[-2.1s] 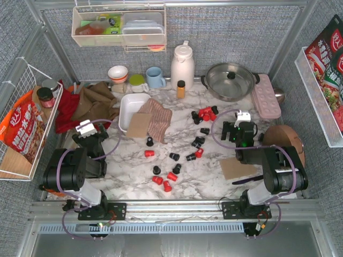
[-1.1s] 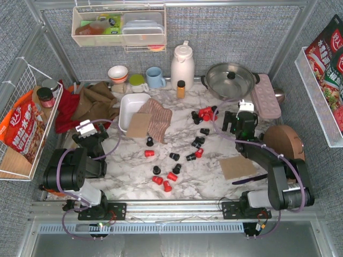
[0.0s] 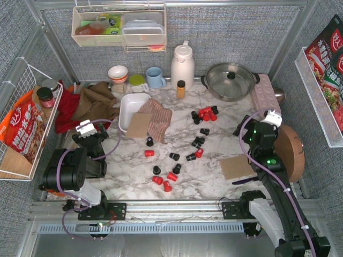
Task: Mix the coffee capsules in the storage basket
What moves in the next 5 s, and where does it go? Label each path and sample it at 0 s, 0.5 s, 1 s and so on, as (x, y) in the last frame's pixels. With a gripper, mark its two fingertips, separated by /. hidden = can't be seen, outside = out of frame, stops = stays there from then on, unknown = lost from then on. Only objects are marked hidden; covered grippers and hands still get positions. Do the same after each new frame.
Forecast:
brown cardboard square: (139, 125) (139, 125) (139, 125) (139, 125) (139, 125) (139, 125) (139, 125) (134, 125) (133, 127) (132, 129) hidden
robot's left gripper: (82, 133)/(99, 126) (82, 133)/(99, 126) (82, 133)/(99, 126) (78, 128)/(96, 120) (91, 119)/(106, 110) (122, 120)/(138, 118) (143, 124)/(153, 126) (138, 130)/(147, 133) (136, 129)/(146, 131) (135, 132)/(144, 134) (136, 128)/(136, 128)
robot's right gripper: (240, 125)/(258, 133) (226, 122)/(245, 125) (216, 126)/(235, 127) (213, 129)/(231, 129) stops

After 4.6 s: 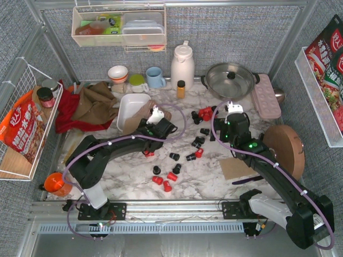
brown cardboard square: (132, 129) hidden hidden hidden (179, 144) (180, 149) (178, 149) hidden (245, 126) (242, 136) (242, 136)
robot's left gripper: (136, 132)/(142, 133) (136, 127)/(136, 127) (141, 127)/(141, 127) (164, 143)/(164, 143) (169, 151)/(169, 151) (168, 155)/(168, 155) (153, 136)/(166, 153) (121, 131)/(141, 133) (117, 135)/(137, 135) (120, 135)/(140, 135) (132, 123)/(151, 124)
robot's right gripper: (212, 131)/(231, 130) (212, 131)/(231, 130) (209, 133)/(227, 132) (196, 135)/(209, 127) (186, 151)/(192, 134) (185, 151)/(186, 143) (188, 144)/(188, 144) (232, 122)/(232, 122) (245, 120)/(245, 120) (236, 122)/(254, 120) (232, 121)/(252, 123)

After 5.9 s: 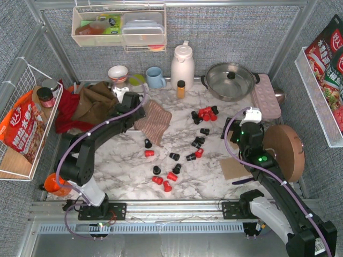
pink striped cloth: (152, 120) (152, 120) (150, 121) (148, 122) (163, 125) (170, 127) (173, 131) (204, 114) (243, 102) (247, 96) (250, 94)
robot's left gripper: (129, 117)/(142, 112) (131, 122)/(141, 115) (137, 116)/(137, 116) (146, 92)/(146, 92) (167, 102)/(167, 102) (173, 113)/(173, 113) (173, 119)/(173, 119) (135, 105)/(153, 112) (109, 123)/(130, 125) (102, 127)/(123, 129) (101, 129)/(123, 130)
robot's right gripper: (225, 126)/(245, 129) (224, 127)/(243, 128) (223, 127)/(243, 128) (222, 127)/(241, 128) (201, 131)/(216, 123) (176, 137)/(184, 118) (173, 129)/(173, 128) (210, 104)/(210, 104) (252, 85)/(252, 85) (247, 83)/(264, 85) (247, 81)/(268, 84)

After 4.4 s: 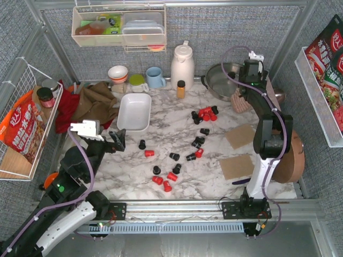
robot's left gripper: (104, 126)/(125, 128) (101, 128)/(123, 129) (100, 134)/(121, 132) (116, 138)/(135, 134) (124, 146)/(141, 141) (131, 146)/(148, 143) (137, 145)/(150, 144) (134, 144)/(146, 143) (136, 143)/(146, 142) stops
robot's right gripper: (247, 82)/(262, 84) (249, 80)/(269, 82) (236, 108)/(257, 111) (217, 132)/(236, 132) (212, 134)/(230, 133) (211, 134)/(229, 134) (210, 135)/(228, 135) stops

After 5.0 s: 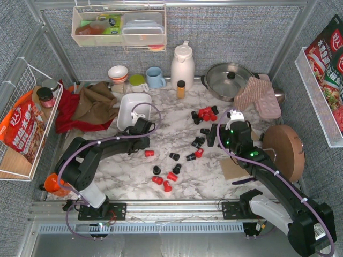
robot's left gripper: (138, 144)/(147, 143) (141, 144)/(147, 143) (145, 125)/(150, 127) (146, 111)/(151, 115) (136, 103)/(142, 104) (135, 114)/(145, 114) (133, 107)/(146, 107) (141, 141)/(153, 141) (140, 151)/(152, 150) (132, 153)/(146, 152) (132, 152)/(145, 151)
robot's right gripper: (208, 136)/(225, 136) (208, 136)/(225, 136) (206, 137)/(223, 136) (198, 132)/(215, 130) (199, 137)/(216, 135) (198, 137)/(215, 135) (198, 138)/(214, 136) (193, 139)/(208, 135) (173, 155)/(182, 145) (170, 159)/(175, 152) (173, 160)/(177, 154)

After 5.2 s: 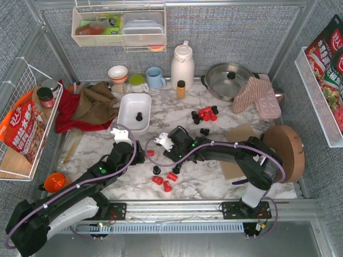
black coffee capsule: hidden (177, 152) (179, 152) (182, 149) (179, 142) (176, 142) (175, 141) hidden hidden hidden hidden
robot's left gripper: (132, 152)/(145, 151) (138, 144)/(154, 151) (151, 137)/(162, 152) (162, 133)/(172, 137) (166, 140)/(175, 143) (169, 139)/(177, 141) (176, 141)/(179, 142) (166, 131)/(169, 132) (131, 123)/(135, 121) (124, 120)/(138, 115) (122, 129)/(138, 124)
robot's right gripper: (174, 160)/(176, 155) (175, 158)/(177, 151) (177, 156)/(180, 149) (182, 154)/(185, 147) (178, 144)/(182, 137) (174, 145)/(178, 138) (174, 144)/(177, 137) (176, 147)/(184, 133) (185, 149)/(197, 143) (184, 157)/(194, 150) (187, 160)/(195, 154)

